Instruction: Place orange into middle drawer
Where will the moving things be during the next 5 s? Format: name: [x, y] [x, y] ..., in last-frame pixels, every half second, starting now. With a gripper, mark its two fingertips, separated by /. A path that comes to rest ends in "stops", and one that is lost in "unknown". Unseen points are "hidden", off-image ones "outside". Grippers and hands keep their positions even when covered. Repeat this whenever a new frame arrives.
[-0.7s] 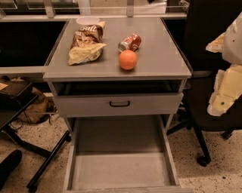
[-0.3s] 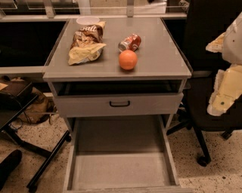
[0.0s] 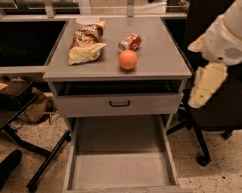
orange: [128, 60] [128, 60] [128, 60] [128, 60] [128, 60] [128, 60] [128, 60] [128, 60] [127, 60] [128, 62] [133, 67]
white gripper with yellow fingers: [193, 104]/[189, 48] [163, 93]/[162, 47] [154, 90]/[153, 46] [152, 89]/[152, 47] [143, 84]/[146, 45] [134, 78]/[137, 40] [129, 77]/[131, 41] [127, 75]/[129, 45] [125, 72]/[127, 49] [126, 72]/[127, 53] [132, 78]/[130, 57]

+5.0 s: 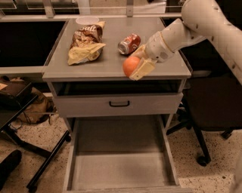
orange: [133, 67] [150, 81] [151, 95] [145, 110] [141, 121] [138, 131] [135, 140] [135, 142] [134, 144] [130, 149] [127, 152]
white gripper with yellow fingers: [132, 78]/[130, 57] [150, 93]/[146, 70] [151, 108]/[146, 84] [144, 121]/[140, 99] [139, 132]/[137, 111] [136, 140]/[135, 122] [133, 149]/[133, 132] [133, 150]/[134, 134] [131, 152]/[134, 136] [127, 156]/[130, 141] [124, 160]/[126, 145]

